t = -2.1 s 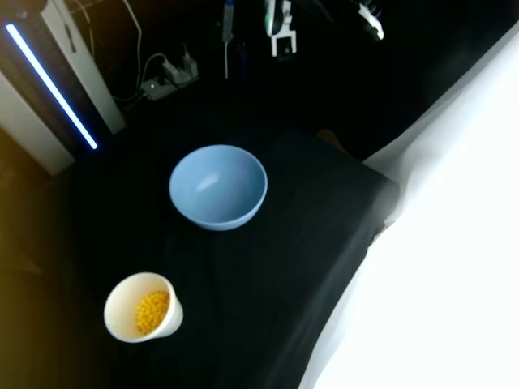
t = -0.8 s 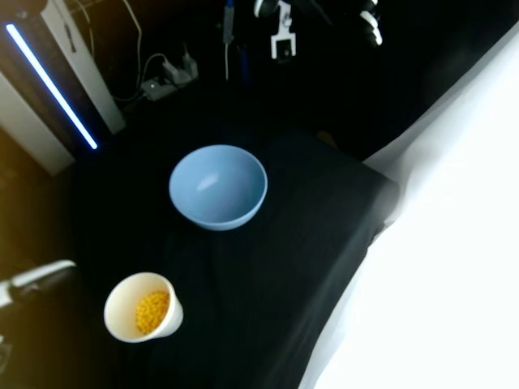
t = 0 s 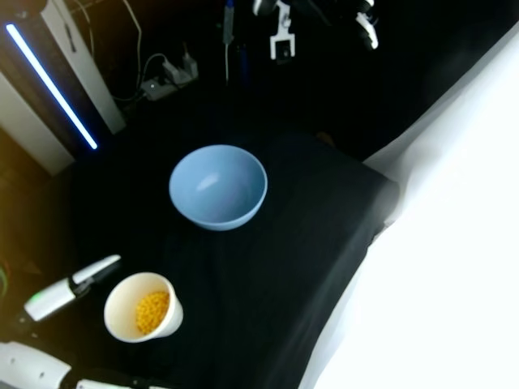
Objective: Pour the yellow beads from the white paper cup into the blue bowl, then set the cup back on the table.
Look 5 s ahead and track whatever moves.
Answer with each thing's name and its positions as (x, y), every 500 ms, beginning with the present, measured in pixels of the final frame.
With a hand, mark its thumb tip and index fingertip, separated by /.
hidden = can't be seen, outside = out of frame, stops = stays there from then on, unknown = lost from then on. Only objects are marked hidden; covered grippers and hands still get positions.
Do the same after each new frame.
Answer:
white paper cup: (144, 308) (144, 308) (144, 308) (143, 307) (141, 305) (138, 300) (128, 294) (136, 269) (144, 261) (159, 252) (179, 225)
yellow beads: (152, 312) (152, 312) (152, 312) (152, 311) (151, 310) (149, 307) (142, 303) (149, 285) (154, 279) (163, 271) (179, 244)
left robot hand: (119, 260)/(172, 387) (135, 254)/(192, 381) (143, 254)/(199, 373) (146, 259)/(194, 353) (150, 267)/(184, 327) (148, 265)/(183, 320) (137, 259)/(177, 316) (133, 236)/(189, 291) (142, 228)/(196, 282) (152, 226)/(206, 266) (165, 218)/(230, 224)
right robot hand: (256, 15)/(374, 48) (256, 16)/(373, 47) (255, 20)/(371, 50) (254, 24)/(367, 55) (252, 29)/(362, 60) (251, 29)/(361, 63) (251, 30)/(359, 65) (251, 30)/(360, 65) (248, 31)/(360, 66) (245, 36)/(358, 71) (243, 41)/(354, 76)

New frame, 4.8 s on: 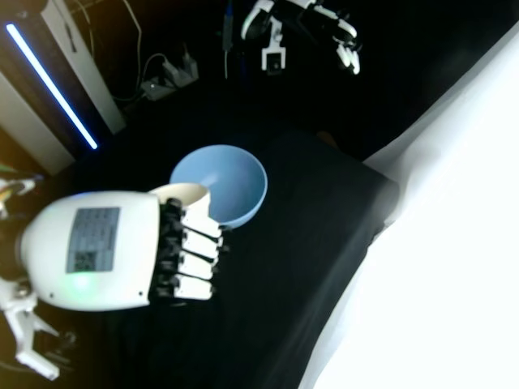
white paper cup: (178, 229) (180, 216) (187, 216) (192, 216) (194, 213) (195, 208) (198, 204) (197, 199) (197, 197) (168, 220) (143, 262)
yellow beads: (178, 248) (180, 233) (187, 231) (193, 226) (197, 212) (206, 200) (218, 200) (222, 202) stops
left robot hand: (162, 219)/(226, 229) (170, 217)/(240, 211) (175, 220)/(244, 208) (179, 226)/(245, 202) (181, 229)/(246, 194) (181, 229)/(245, 192) (183, 227)/(247, 188) (183, 224)/(247, 182) (183, 221)/(247, 179) (161, 223)/(237, 192) (138, 232)/(200, 263)
right robot hand: (244, 39)/(356, 74) (240, 45)/(350, 82) (234, 53)/(345, 89) (231, 56)/(346, 90) (229, 59)/(345, 92) (228, 59)/(345, 93) stops

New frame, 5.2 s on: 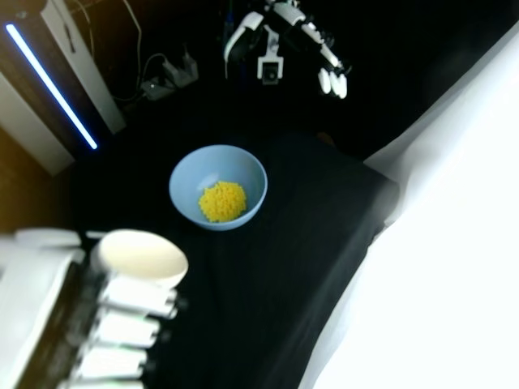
white paper cup: (136, 282) (114, 306) (99, 333) (120, 332) (121, 330) (121, 328) (124, 333) (127, 346) (122, 355) (123, 353) (127, 347)
left robot hand: (130, 237)/(178, 306) (131, 255)/(157, 323) (126, 283)/(140, 355) (142, 284)/(155, 348) (143, 286)/(161, 348) (143, 289)/(166, 351) (140, 284)/(168, 367) (134, 271)/(162, 387) (128, 264)/(147, 387) (131, 260)/(152, 387) (133, 250)/(165, 387)

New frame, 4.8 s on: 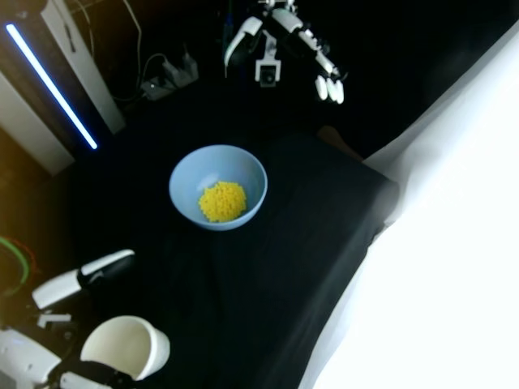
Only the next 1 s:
left robot hand: (133, 256)/(159, 387) (134, 240)/(175, 387) (130, 259)/(146, 387)

